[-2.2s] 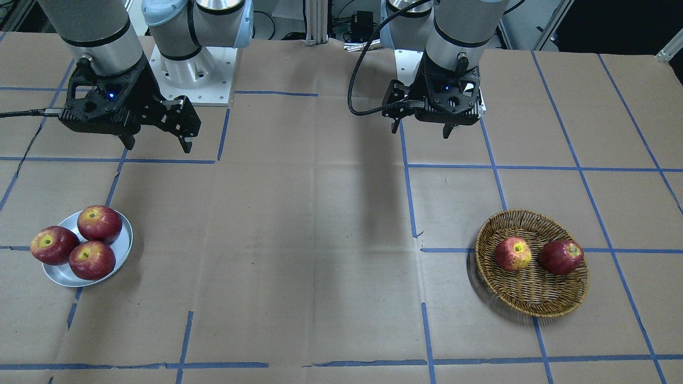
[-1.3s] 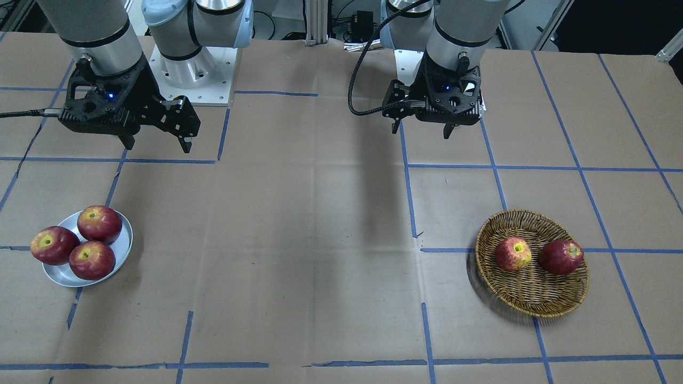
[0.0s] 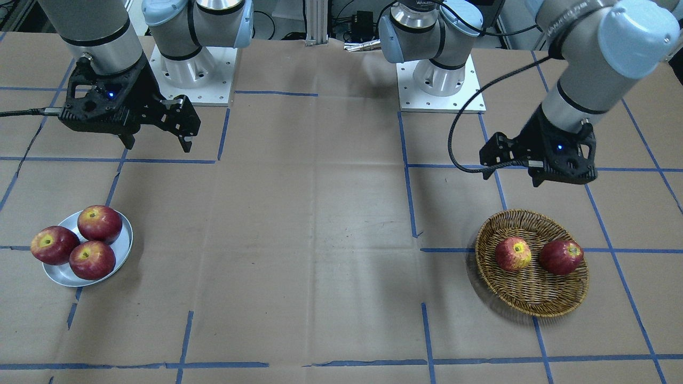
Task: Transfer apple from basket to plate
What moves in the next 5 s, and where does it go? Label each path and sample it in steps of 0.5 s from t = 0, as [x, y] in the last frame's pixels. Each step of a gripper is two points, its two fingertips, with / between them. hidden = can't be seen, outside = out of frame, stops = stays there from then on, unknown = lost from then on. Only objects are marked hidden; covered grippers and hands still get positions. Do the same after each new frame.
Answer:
red-yellow apple: [513, 254] [513, 254] [514, 254] [518, 255] [505, 249] [461, 233] [411, 222] [357, 215] [326, 232] [316, 243] [314, 246]
robot's left gripper: [529, 183]/[484, 176] [550, 246]/[509, 240] [537, 250]/[500, 247] [527, 249]/[495, 247] [524, 248]/[502, 247] [480, 229]/[457, 228] [404, 209]/[381, 209] [363, 207]/[341, 207] [334, 227]/[312, 226] [325, 236]/[303, 236] [324, 240]/[302, 240]

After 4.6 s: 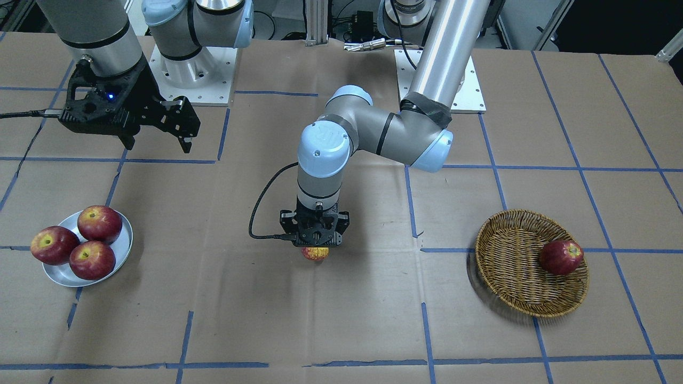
robot's left gripper: [324, 238]/[303, 238] [325, 240]/[301, 239] [339, 231]/[299, 231] [365, 211]/[321, 212] [430, 159]/[380, 160] [460, 117]/[409, 119] [461, 114]/[411, 115] [462, 114]/[411, 116] [463, 116]/[412, 116] [466, 118]/[415, 116] [475, 118]/[423, 115]
robot's right gripper: [186, 150]/[135, 148] [186, 150]/[135, 148] [186, 149]/[134, 147] [186, 149]/[134, 147] [187, 149]/[135, 147] [192, 151]/[141, 149] [253, 180]/[204, 178] [319, 219]/[275, 216] [333, 251]/[293, 248] [335, 253]/[297, 251] [326, 250]/[303, 249]

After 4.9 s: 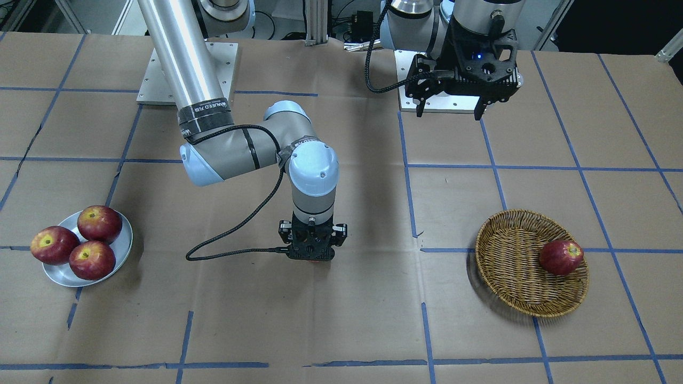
red-yellow apple: hidden hidden [178, 228] [106, 226] [59, 226] [61, 229] stops
robot's right gripper: [327, 250]/[301, 249] [300, 241]/[277, 240] [180, 225]/[154, 225] [94, 221]/[68, 223] [82, 234]/[57, 237] [83, 236]/[59, 239] [87, 232]/[43, 237] [82, 215]/[31, 220] [126, 186]/[71, 188] [174, 149]/[119, 148] [192, 139]/[139, 139]

